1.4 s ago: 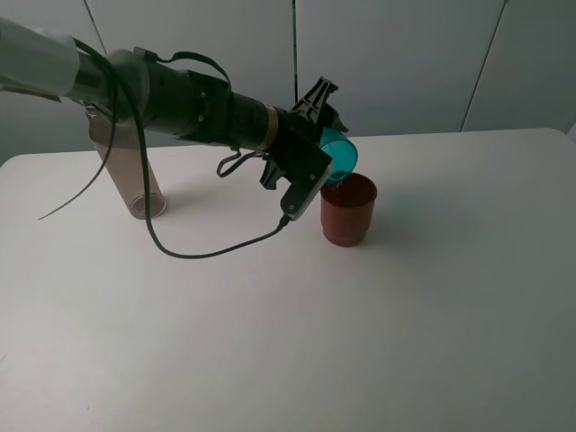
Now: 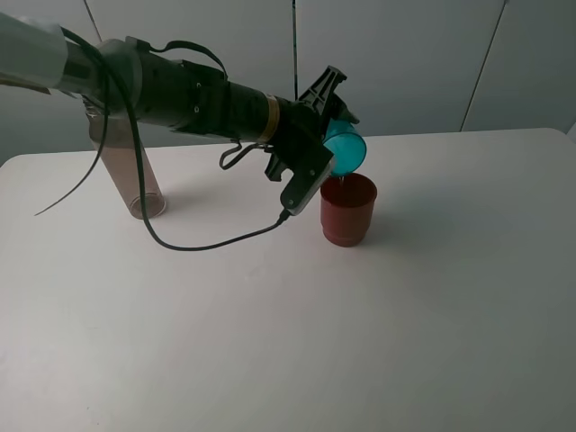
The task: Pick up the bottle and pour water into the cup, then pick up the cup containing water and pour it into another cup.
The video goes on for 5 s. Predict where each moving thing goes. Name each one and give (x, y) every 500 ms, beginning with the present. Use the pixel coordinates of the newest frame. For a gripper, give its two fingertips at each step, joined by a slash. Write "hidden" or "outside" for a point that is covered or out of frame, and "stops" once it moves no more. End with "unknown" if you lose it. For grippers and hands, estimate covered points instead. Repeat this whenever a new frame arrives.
teal translucent cup: (343, 148) (344, 150) (347, 153) (351, 133) (347, 121) (315, 134) (283, 148) (259, 161) (250, 176) (252, 183) (256, 185)
black robot gripper: (334, 160)/(358, 121) (335, 160)/(363, 124) (336, 160)/(369, 127) (342, 143)/(358, 107) (343, 134)/(343, 97) (326, 147)/(313, 116) (308, 160)/(284, 136) (288, 170)/(261, 150) (277, 185)/(251, 166) (277, 193)/(251, 173) (280, 196)/(253, 174)

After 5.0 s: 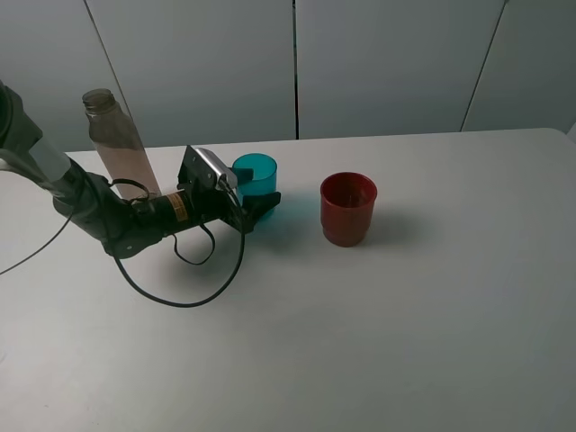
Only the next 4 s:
black robot gripper: (280, 196)/(253, 174) (270, 128)/(247, 114) (261, 65)/(241, 59) outside outside outside outside outside outside

